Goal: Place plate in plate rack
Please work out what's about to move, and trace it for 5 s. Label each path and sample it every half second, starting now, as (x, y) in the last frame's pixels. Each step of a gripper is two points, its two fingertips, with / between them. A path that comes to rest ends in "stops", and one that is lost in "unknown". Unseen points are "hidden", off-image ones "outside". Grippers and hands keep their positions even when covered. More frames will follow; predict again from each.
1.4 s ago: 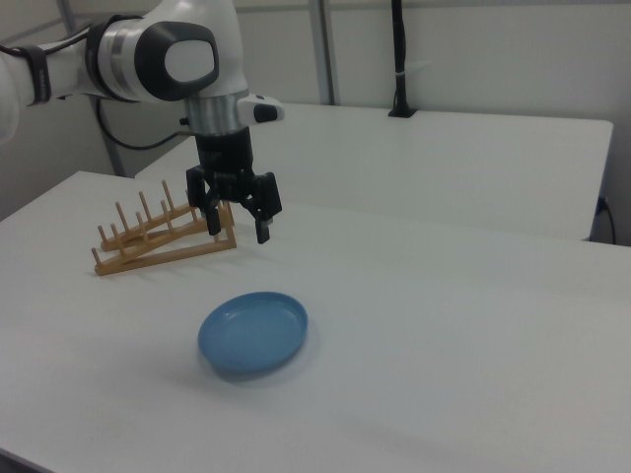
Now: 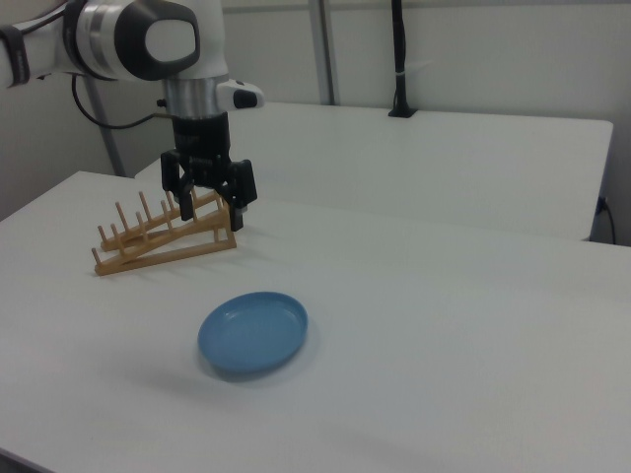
blue plate: (252, 333) (252, 333) (252, 333) (252, 333) (252, 333) (252, 333) (253, 327) (255, 320) (252, 290) (245, 219) (234, 158)
gripper: (238, 229)/(192, 220) (254, 233)/(211, 219) (288, 285)/(244, 269) (317, 326)/(277, 313) (322, 338)/(287, 326) (315, 338)/(292, 331) (305, 337)/(301, 336) (303, 333)/(300, 332) (308, 293)/(305, 293) (313, 193)/(310, 193) (260, 129)/(258, 130)

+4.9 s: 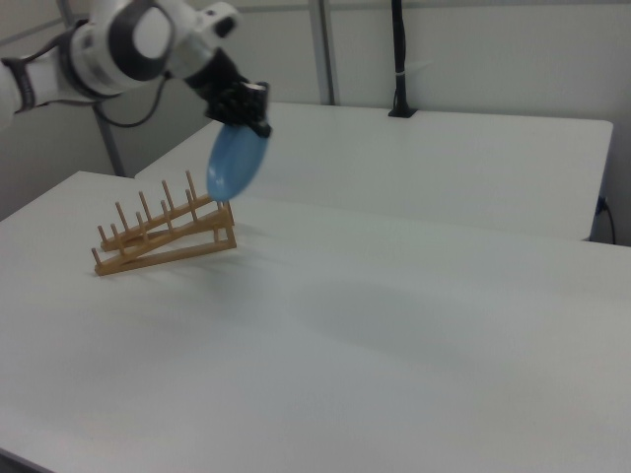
blue plate: (238, 158) (211, 157) (185, 156) (160, 156) (152, 152) (144, 149) (146, 157) (153, 173) (154, 187) (156, 190) (158, 192)
gripper: (270, 134)/(268, 135) (208, 107)/(207, 108) (166, 118)/(165, 119) (170, 136)/(169, 137) (153, 147)/(152, 148) (148, 128)/(147, 129) (134, 131)/(133, 133) (147, 146)/(147, 148) (150, 157)/(149, 159) (149, 162)/(147, 168) (149, 166)/(146, 172)

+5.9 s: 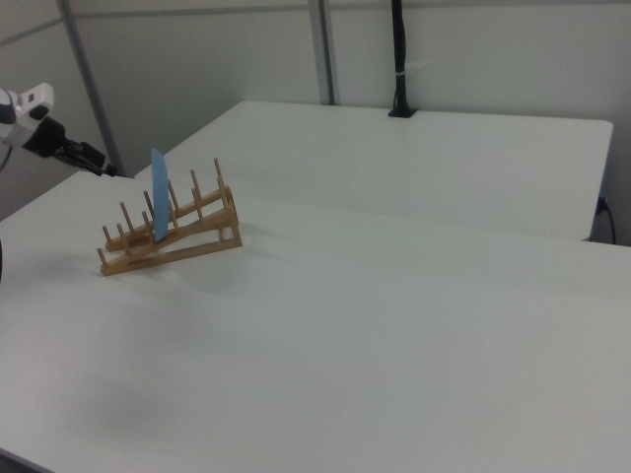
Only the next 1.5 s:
gripper: (117, 172)/(106, 173) (117, 175)/(88, 170) (167, 191)/(131, 186) (219, 203)/(179, 196)

